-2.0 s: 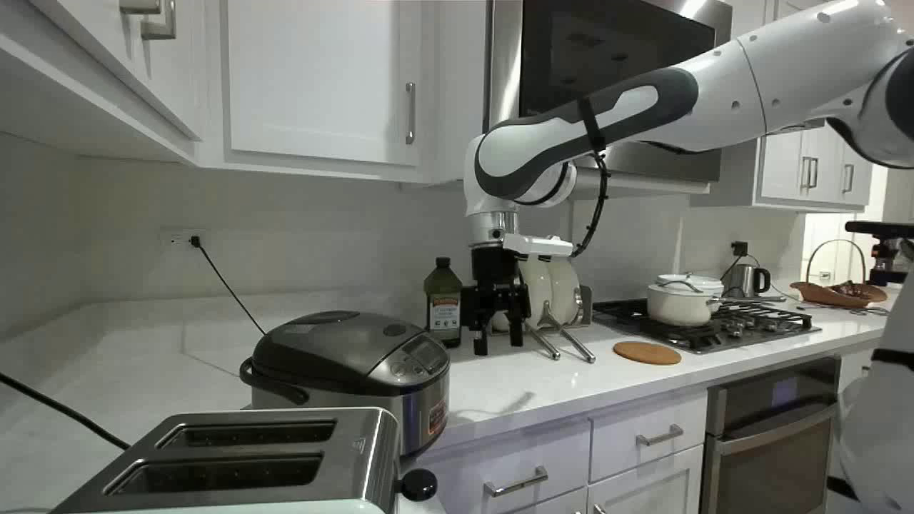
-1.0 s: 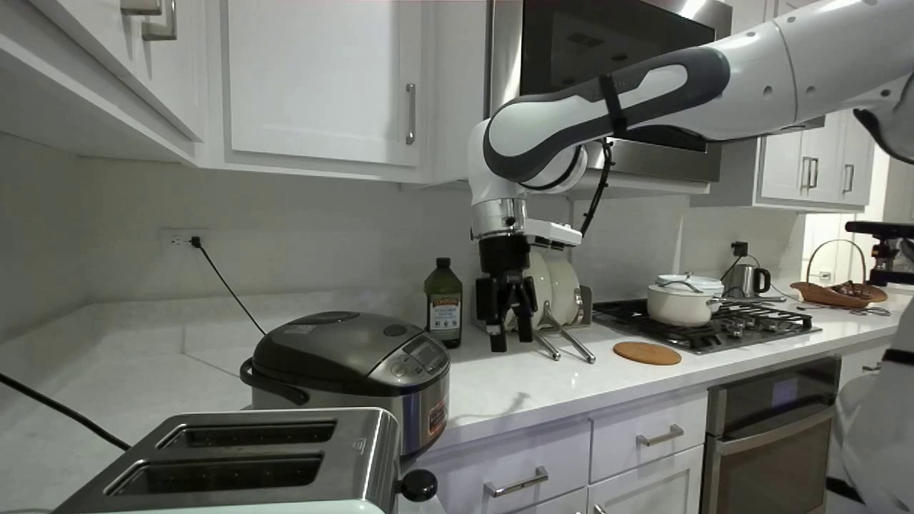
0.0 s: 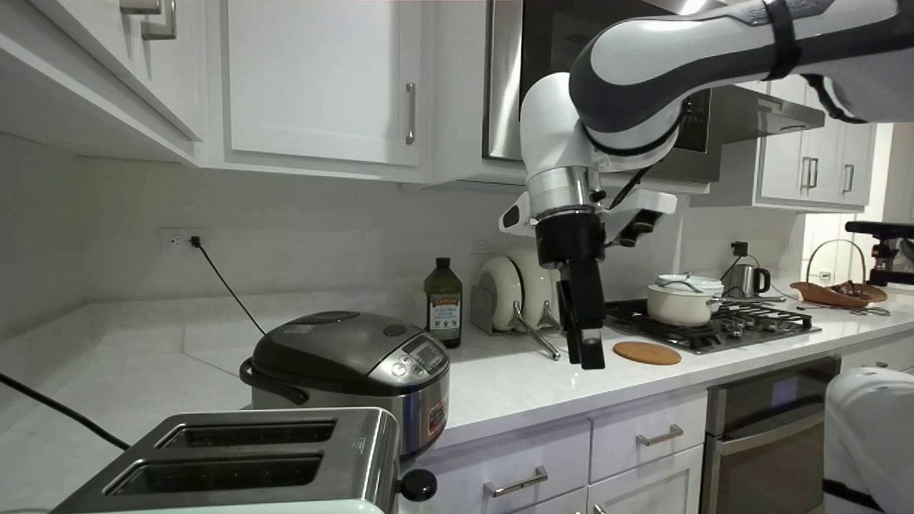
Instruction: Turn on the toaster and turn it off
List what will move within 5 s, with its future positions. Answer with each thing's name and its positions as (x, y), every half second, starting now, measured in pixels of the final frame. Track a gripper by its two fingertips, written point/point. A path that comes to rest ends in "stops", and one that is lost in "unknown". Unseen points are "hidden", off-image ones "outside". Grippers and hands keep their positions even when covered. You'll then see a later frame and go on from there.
black toaster lever knob: (418, 485) (418, 485) (418, 485) (418, 485) (418, 485) (418, 485) (418, 486) (418, 489) (418, 500) (418, 508) hidden
gripper: (576, 364)/(590, 369) (560, 378)/(584, 389) (503, 381)/(521, 407) (470, 415)/(475, 430) (450, 428)/(451, 429) (436, 448)/(436, 449) (422, 464)/(422, 464) (412, 474)/(412, 474) (407, 482)/(407, 483) (409, 496)/(409, 496) outside

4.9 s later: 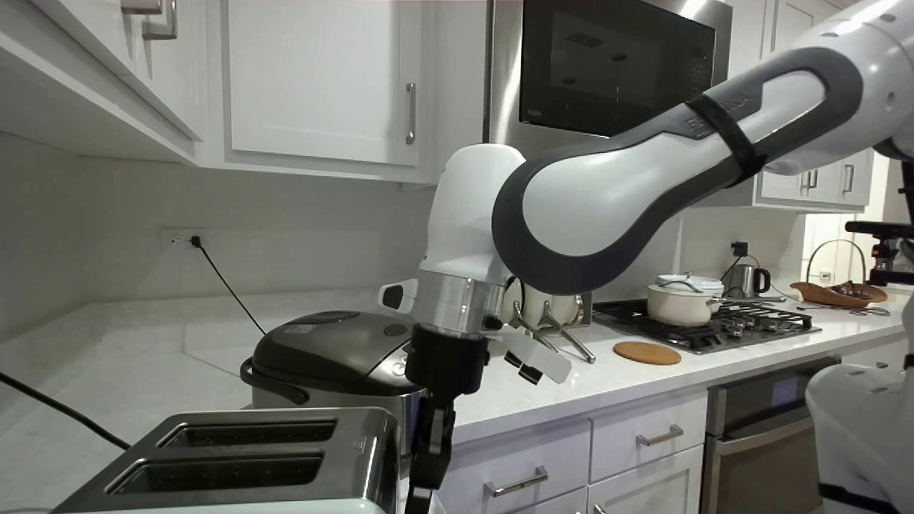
gripper: outside outside outside outside outside (452, 473)/(452, 473) (503, 385)/(502, 396) (544, 313)/(543, 327) (592, 273)/(595, 277) (633, 272)/(643, 271) (671, 318)/(697, 315)

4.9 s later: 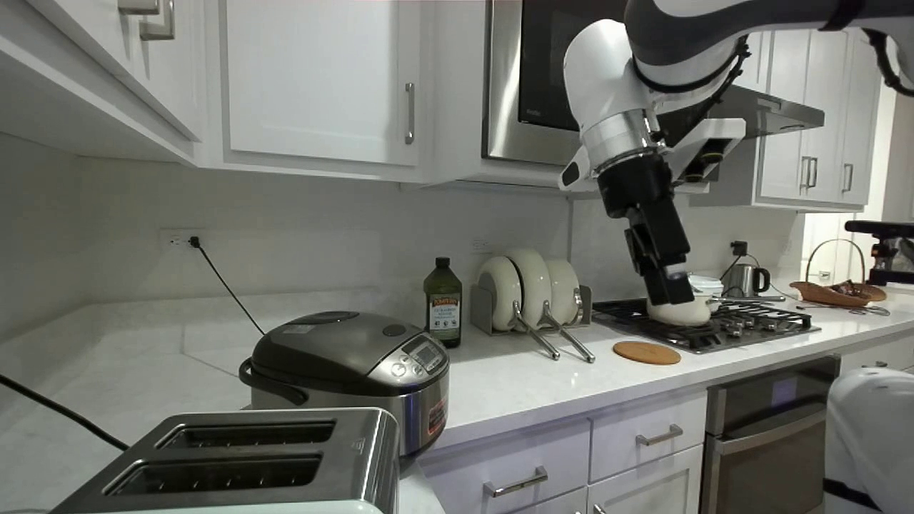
gripper: (658, 305)/(678, 303) (699, 350)/(744, 339) (698, 397)/(757, 393) (667, 412)/(727, 437) (645, 409)/(705, 456) (617, 454)/(662, 511) (582, 506)/outside outside outside outside outside

